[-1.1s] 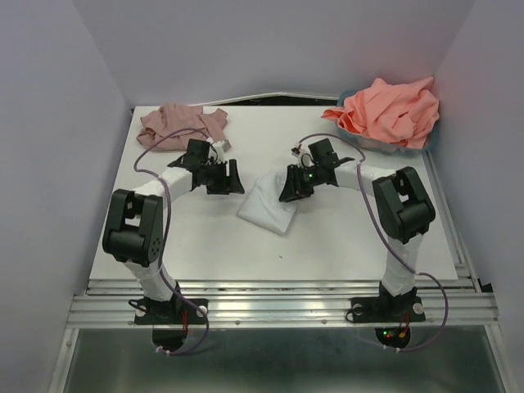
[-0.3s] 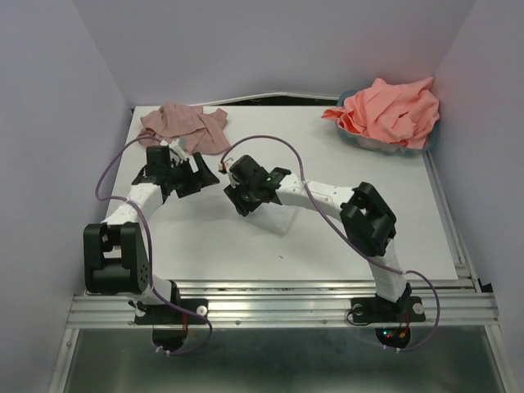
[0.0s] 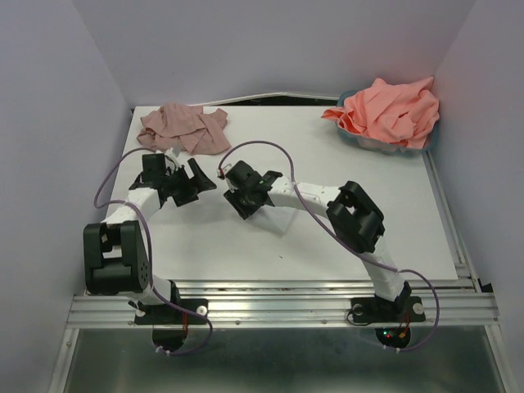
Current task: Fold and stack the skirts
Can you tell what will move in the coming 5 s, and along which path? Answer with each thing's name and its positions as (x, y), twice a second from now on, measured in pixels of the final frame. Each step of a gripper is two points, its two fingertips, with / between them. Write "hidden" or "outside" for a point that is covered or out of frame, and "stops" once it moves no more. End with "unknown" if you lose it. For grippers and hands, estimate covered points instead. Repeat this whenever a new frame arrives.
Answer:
folded white skirt: (269, 203) (269, 203) (269, 203) (272, 201) (270, 202) (270, 201) (269, 200) (257, 174) (238, 138) (225, 123) (210, 115)
robot's left gripper: (198, 196)/(215, 186) (208, 207)/(223, 196) (222, 206)/(237, 196) (239, 204)/(251, 192) (248, 205)/(257, 193) (254, 205)/(261, 195) (257, 199)/(258, 198) (244, 164)/(245, 164) (233, 126)/(234, 126) (217, 115)/(218, 115) (197, 103)/(198, 103)
robot's right gripper: (242, 214)/(249, 207) (242, 213)/(247, 209) (244, 210)/(244, 210) (246, 204)/(246, 204) (249, 206)/(249, 206) (247, 197)/(247, 197) (240, 201)/(252, 192) (283, 152)/(308, 146) (286, 158)/(311, 151) (285, 160)/(310, 152) (284, 164)/(308, 156)

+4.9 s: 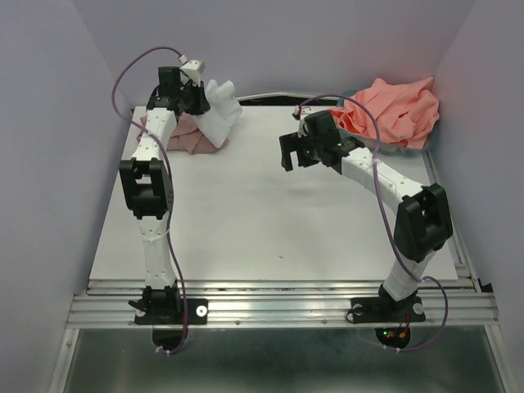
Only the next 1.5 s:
folded white skirt: (216, 114) (187, 119) (184, 122) (184, 122)
robot's left gripper: (207, 106)/(208, 107) (175, 122)/(176, 122) (165, 131)/(179, 128) (119, 66)/(149, 69)
robot's right gripper: (284, 163)/(308, 155) (283, 167)/(307, 159) (283, 172)/(307, 164) (299, 155)/(324, 149)

